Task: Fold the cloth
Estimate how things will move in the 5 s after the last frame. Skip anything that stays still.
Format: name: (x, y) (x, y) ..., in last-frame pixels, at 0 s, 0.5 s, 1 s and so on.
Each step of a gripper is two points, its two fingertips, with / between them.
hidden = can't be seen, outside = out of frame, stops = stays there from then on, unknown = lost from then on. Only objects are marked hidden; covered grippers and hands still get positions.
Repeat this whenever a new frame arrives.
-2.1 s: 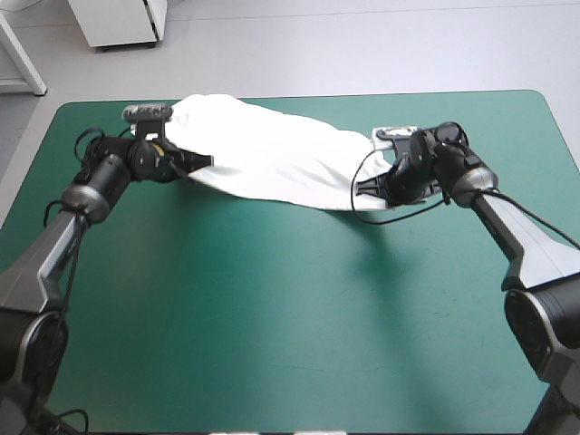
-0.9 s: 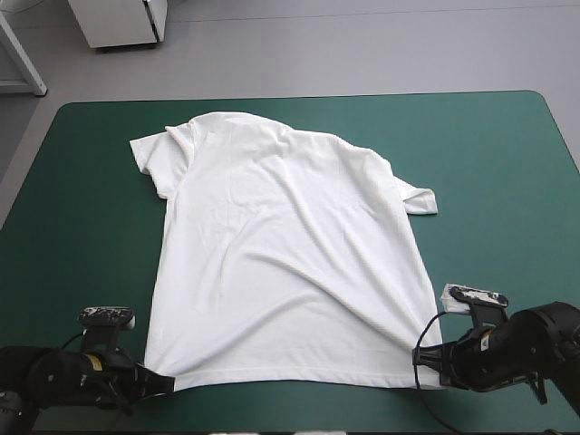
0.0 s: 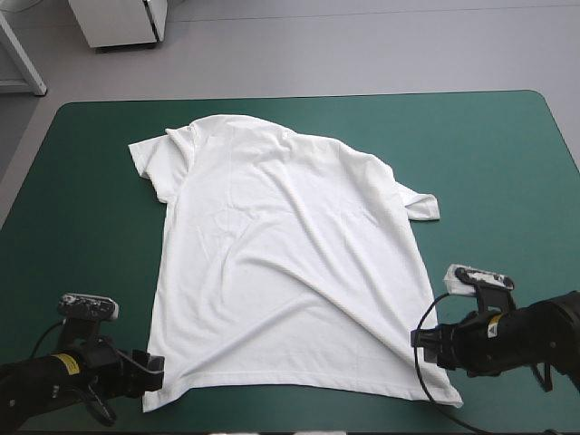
left gripper: (160, 385)/(162, 361) (123, 327)/(129, 285) (122, 299)/(129, 256) (146, 349)/(143, 318) (161, 392)/(152, 367) (157, 398)/(153, 373) (155, 401)/(153, 379) (152, 403)/(154, 384) (158, 386)/(161, 381) (159, 380)/(162, 376) (159, 380)/(162, 376)
right gripper: (441, 367)/(426, 353) (442, 292)/(432, 266) (453, 279)/(444, 244) (446, 269)/(439, 235) (438, 261)/(433, 231) (438, 259)/(432, 230) (440, 258)/(436, 228) (442, 257)/(439, 227) (435, 259)/(428, 223) (427, 331)/(417, 314) (422, 371)/(420, 355)

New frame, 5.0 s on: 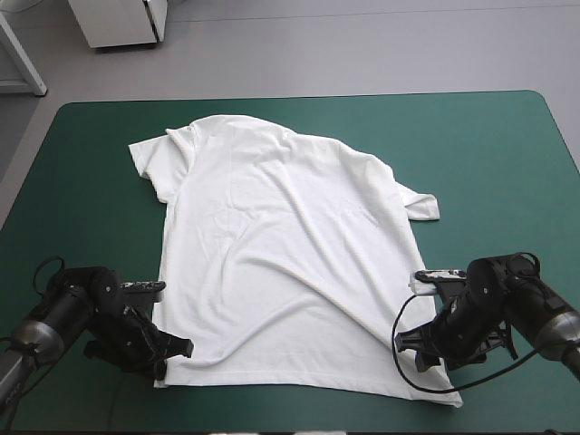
white T-shirt: (285, 263) (285, 263) (287, 211) (291, 142) (291, 143) (285, 165) (281, 64) (284, 99) (287, 151) (290, 203) (289, 235)
left gripper: (159, 380)/(162, 376) (161, 380)/(164, 376) (159, 262)/(161, 257) (127, 87)/(127, 84) (89, 0)/(89, 0) outside outside outside outside (175, 290)/(176, 286) (166, 351)/(167, 348)
right gripper: (421, 371)/(420, 354) (429, 383)/(427, 375) (429, 254)/(428, 249) (446, 76)/(446, 73) (471, 0)/(471, 0) outside outside outside outside (422, 319)/(420, 314) (427, 349)/(425, 345)

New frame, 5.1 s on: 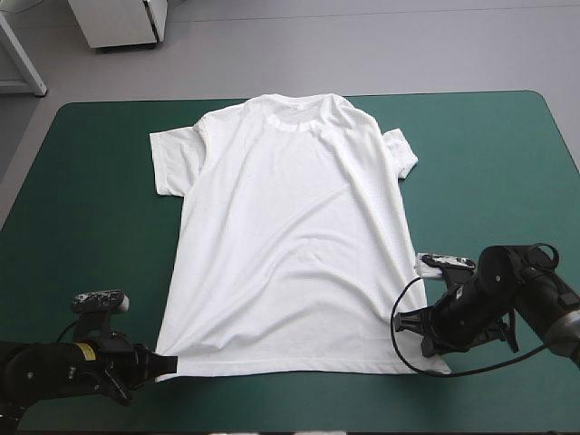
left gripper: (165, 369)/(166, 365) (160, 374)/(161, 371) (157, 342)/(159, 325) (147, 267)/(146, 241) (173, 210)/(166, 189) (193, 209)/(187, 190) (195, 217)/(191, 200) (193, 219)/(192, 209) (188, 218)/(191, 215) stops
right gripper: (427, 356)/(424, 352) (430, 370)/(428, 365) (425, 319)/(412, 311) (434, 245)/(426, 213) (449, 217)/(438, 188) (447, 215)/(437, 186) (449, 214)/(440, 185) (442, 211)/(429, 185) (424, 207)/(409, 187) (396, 208)/(391, 196) (390, 216)/(388, 203)

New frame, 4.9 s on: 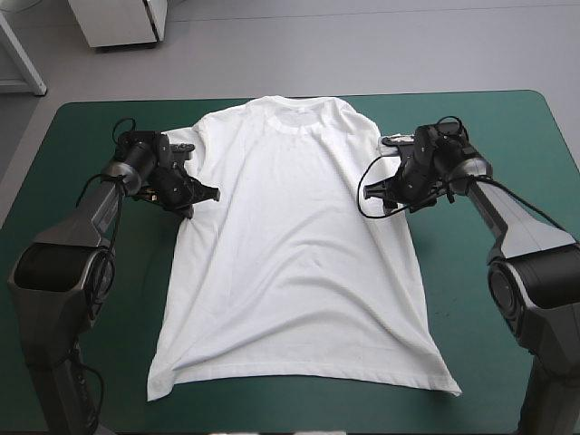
white T-shirt: (290, 247) (290, 247) (291, 236) (298, 176) (306, 129) (310, 107) (308, 118) (304, 171) (311, 234) (311, 276) (310, 285)
left gripper: (188, 218)/(191, 215) (190, 217)/(193, 213) (188, 199)/(190, 195) (169, 105)/(170, 101) (155, 26)/(155, 21) (165, 7)/(165, 3) (183, 62)/(184, 59) (200, 144)/(202, 141) (177, 287)/(179, 283) (167, 356)/(171, 352) (163, 356)/(168, 346)
right gripper: (389, 216)/(386, 201) (394, 217)/(392, 208) (402, 203)/(400, 199) (419, 117)/(419, 112) (434, 43)/(434, 38) (428, 21)/(428, 16) (409, 76)/(408, 72) (408, 193)/(407, 189) (438, 293)/(435, 288) (449, 350)/(446, 345) (449, 349)/(443, 343)

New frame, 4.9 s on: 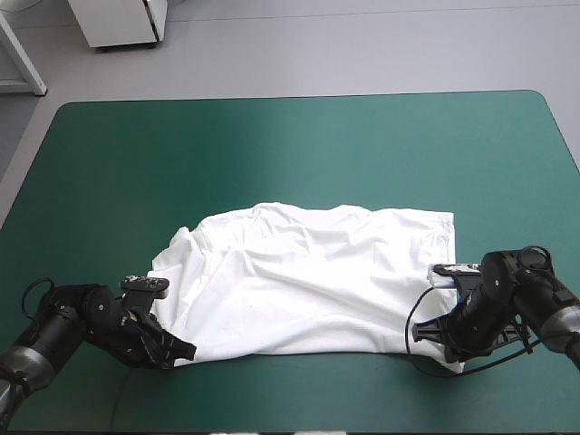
left gripper: (165, 368)/(169, 363) (158, 318)/(167, 292) (138, 292)/(148, 257) (151, 297)/(159, 268) (158, 293)/(164, 274) (157, 291)/(161, 283) (167, 270)/(170, 265) (209, 267)/(211, 262) (225, 277)/(237, 275) (219, 278)/(241, 278) (207, 269)/(226, 261)
right gripper: (450, 362)/(447, 357) (445, 307)/(433, 300) (451, 262)/(439, 237) (452, 254)/(441, 225) (453, 254)/(443, 225) stops

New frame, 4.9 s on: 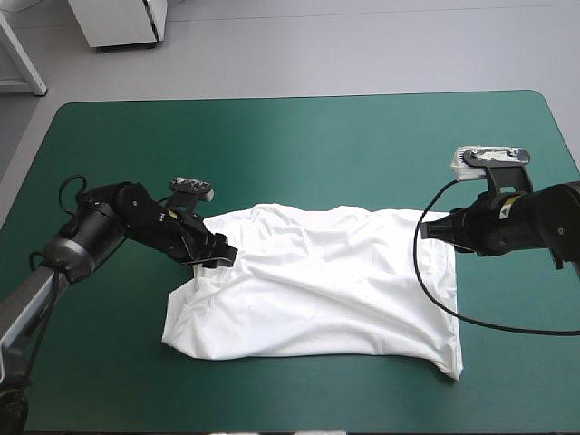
white T-shirt: (316, 285) (316, 285) (316, 285) (316, 285) (316, 285) (317, 285) (317, 285) (317, 285) (317, 285) (317, 285) (310, 262)
left gripper: (212, 268)/(231, 266) (189, 273)/(208, 250) (167, 296)/(184, 264) (162, 345)/(177, 315) (167, 353)/(180, 323) (170, 352)/(178, 333) (172, 349)/(176, 343) (172, 349)/(176, 344) (172, 349)/(176, 344) (172, 349)/(176, 344) (182, 279)/(185, 275)
right gripper: (458, 252)/(447, 223) (458, 252)/(447, 223) (459, 264)/(448, 235) (464, 300)/(453, 271) (462, 302)/(451, 273) (461, 311)/(448, 288) (460, 321)/(446, 304) (455, 368)/(443, 356) (453, 372)/(445, 364) (452, 369)/(449, 364) (439, 291)/(437, 286)

